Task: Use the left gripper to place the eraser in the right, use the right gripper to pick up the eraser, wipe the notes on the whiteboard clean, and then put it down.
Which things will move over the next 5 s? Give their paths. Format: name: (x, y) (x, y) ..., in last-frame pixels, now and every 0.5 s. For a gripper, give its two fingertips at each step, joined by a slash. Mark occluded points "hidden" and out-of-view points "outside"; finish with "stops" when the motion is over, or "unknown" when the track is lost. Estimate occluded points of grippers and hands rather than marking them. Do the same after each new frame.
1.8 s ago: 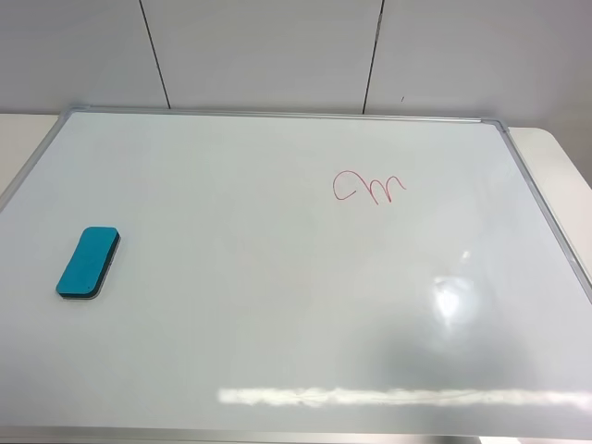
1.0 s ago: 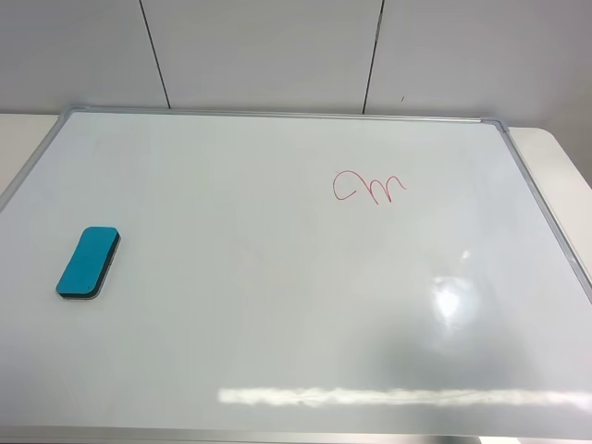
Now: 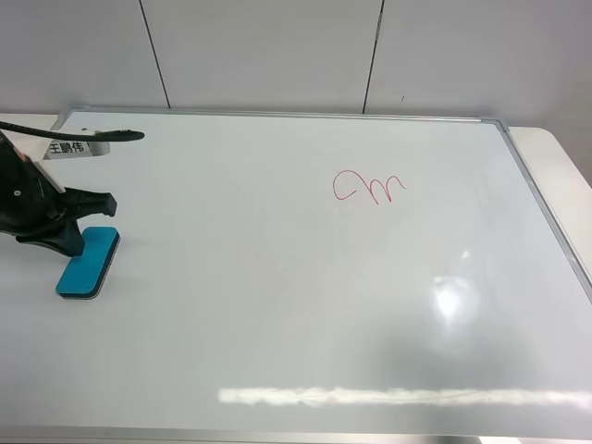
teal whiteboard eraser: (89, 263) (93, 260) (148, 255) (277, 250) (390, 291) (449, 306) (458, 303) stops
left gripper: (78, 255)/(83, 246) (90, 258)/(96, 248) (149, 255)/(154, 247) (277, 252)/(281, 245) (390, 291)/(395, 284) (449, 306)/(455, 299) outside outside outside outside outside

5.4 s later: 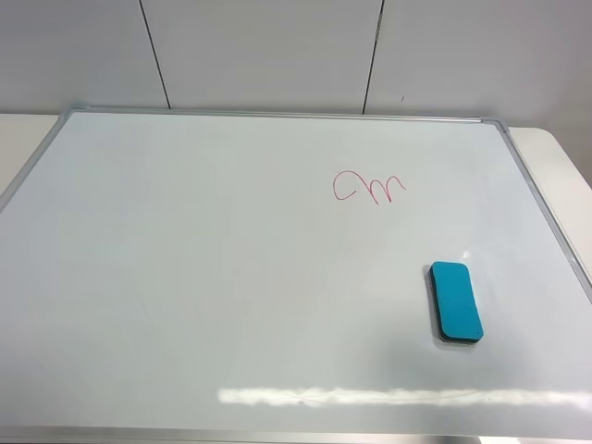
teal whiteboard eraser: (456, 302) (456, 302) (456, 302) (456, 302) (456, 302) (456, 302) (456, 302) (456, 302) (458, 301) (455, 287) (390, 202)
right gripper: outside outside outside outside (523, 230)/(572, 242) (435, 269)/(525, 279) (424, 288)/(509, 298) (417, 302)/(499, 311) (424, 307)/(494, 314) (438, 298)/(480, 299) (378, 214)/(413, 208)

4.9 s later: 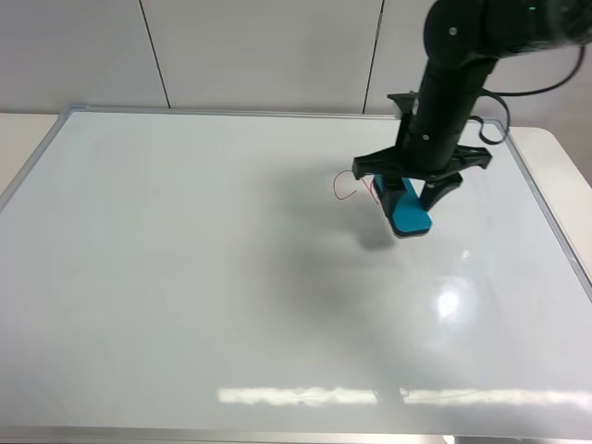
teal whiteboard eraser: (401, 203) (335, 193) (350, 189) (413, 180) (381, 188) (306, 187) (304, 167) (325, 143) (346, 119) (342, 105) (445, 198)
right gripper: (388, 216)/(425, 210) (326, 204)/(355, 196) (340, 200)/(370, 193) (402, 189)/(432, 185) (371, 198)/(401, 193) (296, 196)/(326, 191) (295, 176)/(325, 171) (316, 153)/(345, 147) (336, 130)/(366, 124) (333, 116)/(365, 109) (429, 212)/(469, 211)

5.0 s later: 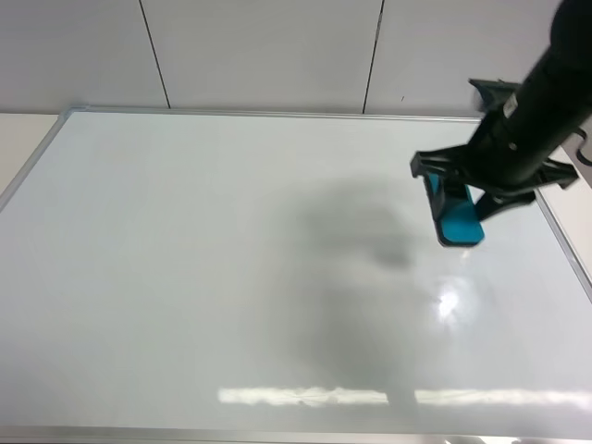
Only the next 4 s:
teal whiteboard eraser: (453, 206) (481, 270) (478, 285) (476, 300) stops
right gripper: (438, 220)/(477, 219) (462, 278)/(506, 284) (453, 288)/(511, 293) (443, 298)/(515, 302) (495, 219)/(586, 238) outside outside outside outside

